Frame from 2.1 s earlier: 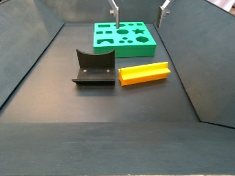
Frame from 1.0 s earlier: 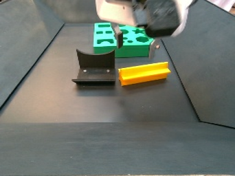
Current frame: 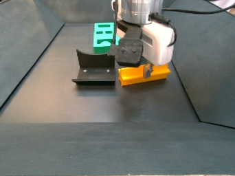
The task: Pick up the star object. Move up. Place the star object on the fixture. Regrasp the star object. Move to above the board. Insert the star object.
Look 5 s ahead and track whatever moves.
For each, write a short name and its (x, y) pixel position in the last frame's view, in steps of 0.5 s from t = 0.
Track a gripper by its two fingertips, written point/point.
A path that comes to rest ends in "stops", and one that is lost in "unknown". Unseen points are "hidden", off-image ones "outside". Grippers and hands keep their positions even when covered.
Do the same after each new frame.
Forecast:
yellow star-shaped peg: (144, 73) (144, 73) (144, 73) (142, 74) (142, 75) (144, 73) (146, 61) (148, 46) (144, 32) (134, 24) (116, 23)
gripper: (130, 62)/(145, 76) (132, 67)/(147, 81) (134, 67)/(149, 81) (138, 70)/(144, 77) (139, 71)/(146, 77) (139, 70)/(146, 77) (141, 58)/(149, 64) (143, 43)/(151, 49) (146, 23)/(155, 28) (129, 22)/(141, 26) (111, 22)/(124, 25)

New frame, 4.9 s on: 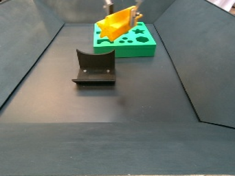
yellow star-shaped peg: (120, 23) (103, 22) (94, 22) (95, 24) (95, 27) (94, 33) (94, 42) (93, 50) (93, 54) stops
gripper: (115, 22)/(127, 25) (99, 22)/(112, 24) (86, 18)/(100, 20) (87, 16)/(101, 17) (87, 16)/(101, 16) (89, 38)/(102, 38) (88, 54)/(100, 54) (88, 54)/(100, 54) (78, 45)/(106, 45) (74, 23)/(105, 23) outside

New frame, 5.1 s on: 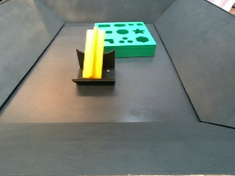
yellow star-shaped peg: (94, 54) (94, 54) (94, 54) (94, 54) (94, 54) (94, 54) (94, 54) (94, 54) (94, 54) (96, 51) (104, 39)
gripper: outside outside outside outside outside outside outside (78, 12)/(108, 10) (81, 33)/(108, 31) (90, 43)/(102, 43) (97, 29)/(109, 27)

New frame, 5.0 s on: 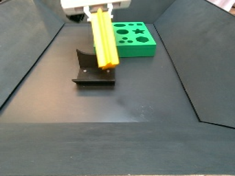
yellow star-shaped peg: (104, 39) (111, 19) (117, 8) (120, 1) hidden hidden hidden hidden (133, 0) stops
gripper: (97, 29)/(109, 27) (101, 9)/(114, 8) outside outside outside outside outside outside outside outside outside

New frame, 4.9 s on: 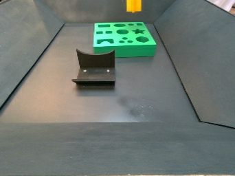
yellow star-shaped peg: (134, 0) (136, 0) (136, 3) (137, 6) (137, 7) (137, 11) (138, 12) (139, 12) (137, 14) (137, 15) (137, 16)
gripper: outside outside outside outside outside outside outside outside outside (133, 4)/(142, 4) (133, 6)/(142, 6)

